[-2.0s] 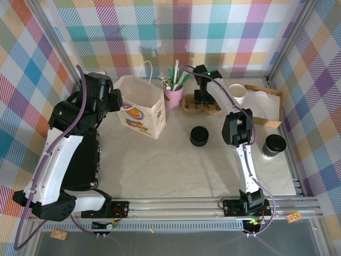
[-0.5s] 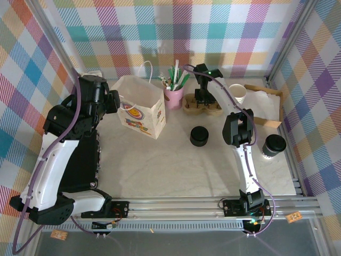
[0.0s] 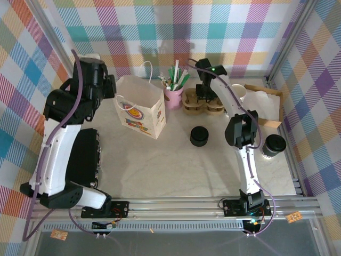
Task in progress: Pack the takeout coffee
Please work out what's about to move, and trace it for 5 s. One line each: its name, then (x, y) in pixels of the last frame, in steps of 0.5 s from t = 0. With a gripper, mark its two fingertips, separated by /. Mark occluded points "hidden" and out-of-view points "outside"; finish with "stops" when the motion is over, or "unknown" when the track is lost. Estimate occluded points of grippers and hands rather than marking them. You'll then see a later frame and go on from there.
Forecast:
brown cardboard cup carrier: (204, 97) (205, 90) (207, 94) (205, 99) (203, 99) (202, 100) (199, 95) (197, 96) stops
robot's left gripper: (91, 82)/(107, 80) (79, 77)/(95, 73) (114, 69)/(128, 75) (129, 80)/(137, 88) (129, 78)/(137, 87) (130, 76)/(137, 87) (124, 77)/(133, 85) (109, 80)/(122, 82) (109, 80)/(121, 78) (117, 85)/(123, 83) (117, 94)/(117, 94)
robot's right gripper: (203, 98)/(209, 99) (203, 91)/(209, 92) (206, 93)/(212, 94) (204, 101)/(210, 101) (202, 98)/(208, 98) (200, 100)/(207, 100) (197, 95)/(204, 95) (195, 96)/(202, 96) stops

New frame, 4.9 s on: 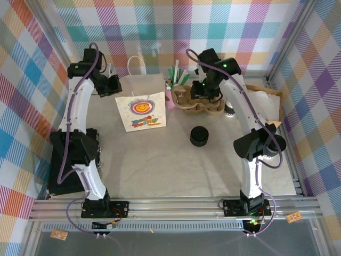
printed paper gift bag: (141, 102) (139, 117) (140, 126) (140, 126) (139, 126) (141, 125) (146, 124) (145, 128) (145, 131) stops
brown cardboard cup carrier: (196, 98) (198, 98) (197, 98) (197, 98) (197, 100) (195, 101) (189, 99) (168, 99) (150, 99) (149, 103) (147, 107)
robot's left gripper: (119, 91)/(119, 91) (116, 112)/(116, 112) (99, 98)/(109, 96) (127, 95)/(137, 100) (130, 100)/(138, 106) (131, 104)/(132, 105) (134, 106)/(134, 106) (136, 110)/(137, 110) (127, 99)/(138, 105) (112, 103)/(124, 106) (111, 116)/(122, 116)
robot's right gripper: (194, 98)/(200, 98) (195, 99)/(202, 99) (194, 98)/(201, 98) (194, 99)/(201, 99) (195, 101)/(201, 101) (193, 102)/(200, 102) (187, 97)/(193, 97) (164, 95)/(169, 94) (153, 100)/(157, 99) (149, 99)/(152, 98) (148, 106)/(152, 105)

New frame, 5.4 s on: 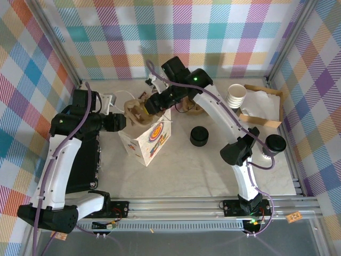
brown cardboard cup carrier: (145, 110) (145, 116) (145, 118) (146, 119) (147, 120) (148, 121) (151, 123) (153, 127) (153, 132) (148, 136) (145, 139)
robot's left gripper: (114, 120)/(124, 121) (119, 123)/(124, 123) (123, 123)/(124, 123) (125, 125)/(125, 125) (125, 126)/(125, 126) (125, 126)/(125, 126) (124, 125)/(128, 126) (125, 126)/(126, 127) (124, 128)/(124, 128) (118, 136)/(122, 138) (107, 114)/(117, 117)
robot's right gripper: (146, 112)/(150, 110) (148, 116)/(152, 113) (148, 118)/(153, 115) (150, 119)/(154, 115) (149, 121)/(154, 117) (151, 121)/(156, 117) (152, 123)/(156, 118) (152, 122)/(157, 118) (150, 131)/(155, 126) (148, 134)/(153, 128) (143, 124)/(150, 117)

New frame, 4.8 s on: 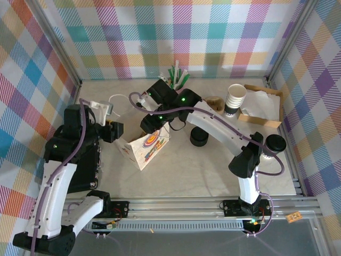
printed paper gift bag: (142, 136) (141, 136) (141, 136) (141, 136) (141, 136) (142, 133) (146, 133) (151, 133) (155, 136) (159, 137) (159, 136)
brown cardboard cup carrier: (145, 139) (145, 139) (145, 139) (145, 139) (145, 139) (145, 135) (149, 136) (153, 137) (156, 140) (159, 141) (160, 140)
robot's left gripper: (112, 123)/(121, 125) (114, 104)/(122, 107) (125, 115)/(133, 117) (123, 107)/(132, 110) (127, 115)/(130, 116) (128, 118)/(128, 118) (129, 127)/(129, 127) (138, 124)/(138, 124) (139, 125)/(139, 125) (143, 127)/(143, 127) (143, 127)/(143, 127)
robot's right gripper: (144, 128)/(150, 122) (143, 120)/(150, 113) (145, 115)/(152, 108) (147, 118)/(154, 110) (149, 116)/(156, 109) (150, 115)/(159, 107) (155, 113)/(164, 105) (146, 108)/(153, 103) (150, 117)/(155, 116) (154, 128)/(157, 127) (156, 133)/(157, 132)

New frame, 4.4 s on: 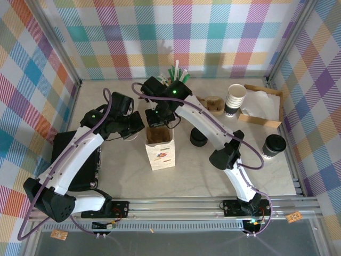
robot's right gripper: (153, 126)/(156, 125) (155, 132)/(157, 131) (157, 136)/(159, 136) (159, 144)/(160, 143) (159, 147)/(160, 147) (160, 151)/(160, 151) (161, 154)/(161, 154) (162, 156)/(163, 156) stops

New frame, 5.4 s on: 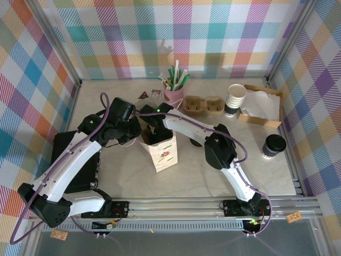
brown cardboard cup carrier: (160, 143) (165, 142) (160, 140) (156, 138) (157, 137) (159, 137) (161, 138) (162, 140) stops
robot's left gripper: (138, 132)/(138, 132) (139, 132)/(139, 132) (140, 131)/(140, 131) (139, 129)/(140, 129) (141, 134)/(141, 134) (144, 130)/(145, 130) (145, 126)/(145, 126) (146, 128)/(146, 128) (144, 129)/(144, 129) stops
robot's right gripper: (158, 150)/(161, 149) (150, 135)/(158, 133) (145, 119)/(155, 116) (156, 92)/(166, 88) (168, 82)/(180, 78) (158, 84)/(165, 82) (154, 107)/(156, 106) (153, 123)/(154, 122) (152, 136)/(152, 136) (150, 139)/(151, 139) (150, 142)/(150, 141)

